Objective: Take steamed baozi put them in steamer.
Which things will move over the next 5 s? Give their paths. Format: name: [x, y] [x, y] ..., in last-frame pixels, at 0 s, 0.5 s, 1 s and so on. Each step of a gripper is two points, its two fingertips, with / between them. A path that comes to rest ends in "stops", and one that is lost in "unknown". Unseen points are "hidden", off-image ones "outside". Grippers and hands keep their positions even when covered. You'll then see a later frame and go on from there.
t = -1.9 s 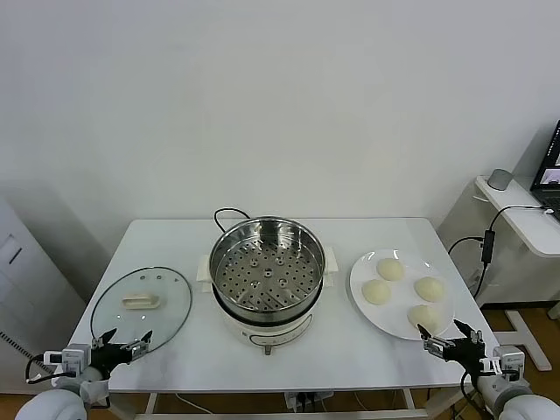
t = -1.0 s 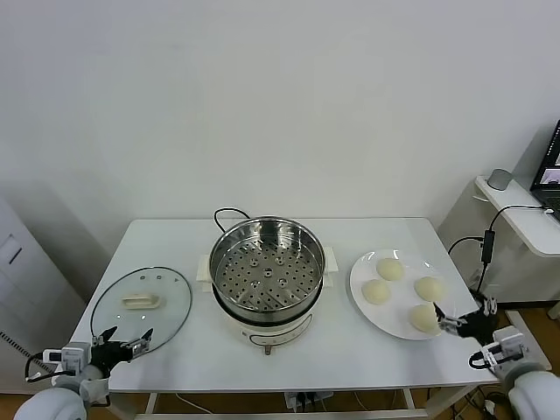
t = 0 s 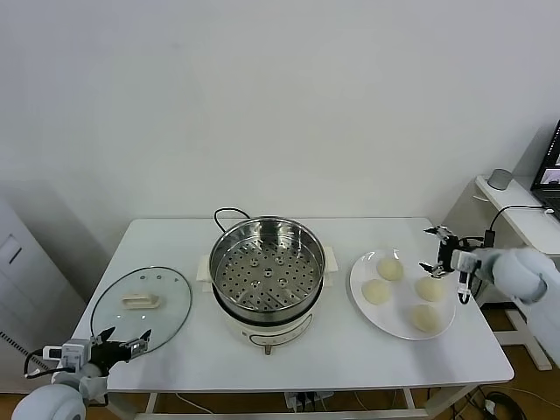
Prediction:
white baozi: [390, 269] [390, 269] [390, 269] [390, 269] [390, 268] [385, 248] [365, 228] [327, 229] [289, 230] [268, 237] [267, 247]
right gripper: [419, 263]/[424, 231] [416, 266]/[409, 234] [407, 270]/[397, 241] [400, 278]/[391, 251] [394, 279]/[388, 258] [387, 257]/[383, 239] [369, 236]/[361, 220] [337, 232]/[322, 222] [304, 229]/[283, 224] [285, 235]/[261, 233] [291, 247]/[256, 243]

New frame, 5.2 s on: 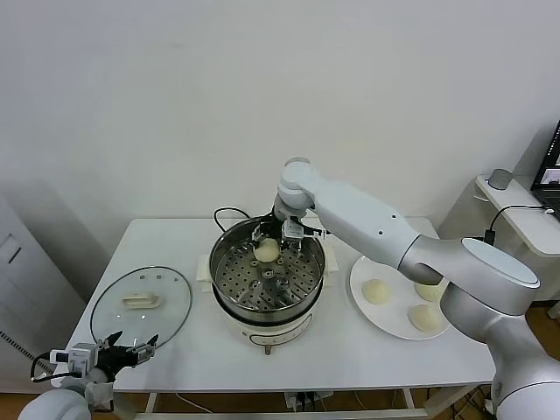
white baozi: [376, 291] [376, 291] [376, 291] [376, 291] [376, 291] [376, 291] [376, 291] [376, 287] [380, 270] [353, 234] [294, 233]
right gripper: [294, 249]/[252, 245] [299, 231]/[264, 220] [342, 236]/[311, 220] [369, 261]/[346, 237] [387, 283]/[369, 255] [387, 300]/[372, 273] [382, 304]/[370, 279] [380, 299]/[370, 275] [384, 281]/[374, 257] [355, 247]/[348, 220] [298, 247]/[294, 220]

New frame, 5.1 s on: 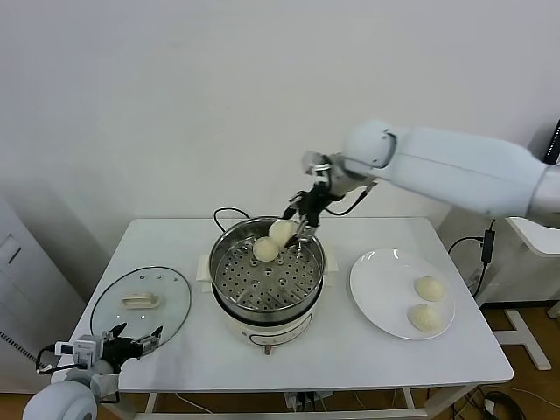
white baozi: [283, 233] [251, 255] [238, 269] stops
right gripper: [286, 247]/[283, 220] [252, 269]/[252, 241] [238, 282]/[239, 254] [242, 284]/[241, 253] [282, 268]/[275, 235] [373, 277]/[360, 245] [407, 295]/[390, 264] [425, 313]/[406, 283] [434, 327]/[416, 299] [431, 330]/[416, 305] [428, 325]/[416, 301]

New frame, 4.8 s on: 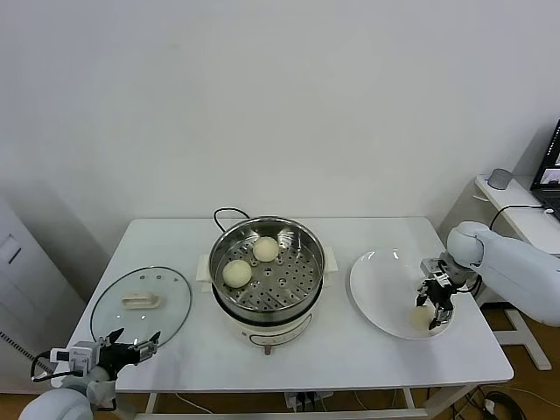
white baozi: [423, 318] [423, 305] [373, 238] [333, 252] [293, 265] [274, 286] [271, 293] stops
right gripper: [429, 330]/[417, 305] [426, 317]/[415, 295] [381, 245]/[366, 226] [344, 254]/[324, 243] [307, 262]/[282, 260] [290, 280]/[261, 283] [287, 290]/[252, 294] [301, 258]/[266, 253] [366, 234]/[333, 217] [430, 250]/[405, 224] [448, 273]/[426, 246]

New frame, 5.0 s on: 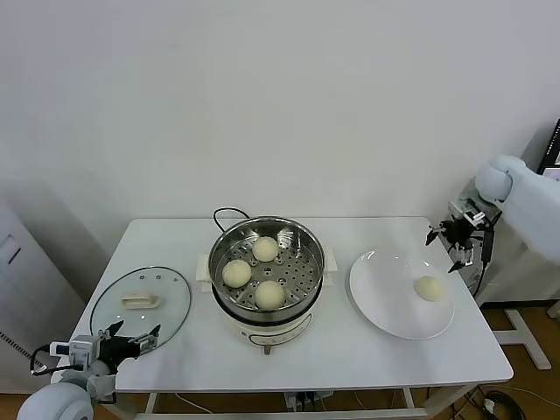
white baozi: [430, 289] [430, 289] [430, 289] [429, 288] [413, 274] [392, 254] [371, 235] [348, 238] [323, 250] [298, 261] [295, 266]
right gripper: [448, 272]/[426, 245] [445, 288]/[425, 261] [440, 297]/[423, 270] [436, 298]/[424, 276] [419, 284]/[410, 263] [397, 265]/[390, 242] [375, 246]/[370, 222] [351, 249]/[347, 225] [325, 260]/[323, 235] [300, 271]/[299, 245] [295, 276]/[295, 248]

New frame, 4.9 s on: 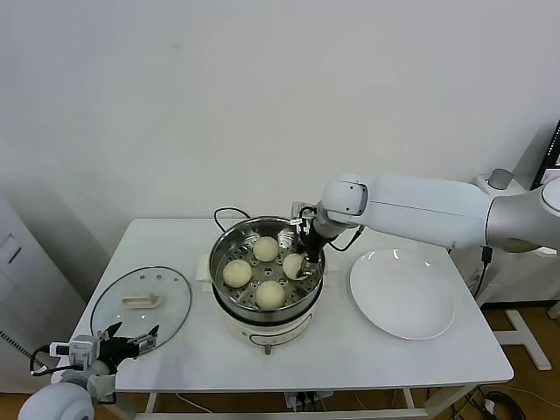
left gripper: [122, 322]/[159, 325] [121, 322]/[158, 324] [119, 317]/[157, 319] [116, 311]/[154, 313] [111, 302]/[149, 307] [102, 296]/[137, 309] [105, 289]/[131, 310] [122, 285]/[134, 308] [132, 279]/[138, 302] [134, 274]/[138, 299] [137, 276]/[139, 294]
right gripper: [297, 277]/[297, 250] [290, 269]/[293, 239] [295, 230]/[306, 202] [312, 204]/[331, 182] [343, 205]/[369, 191] [378, 235]/[407, 228] [401, 259]/[433, 257] [407, 272]/[440, 271] [408, 279]/[440, 277] [410, 279]/[442, 277] [414, 278]/[447, 276]

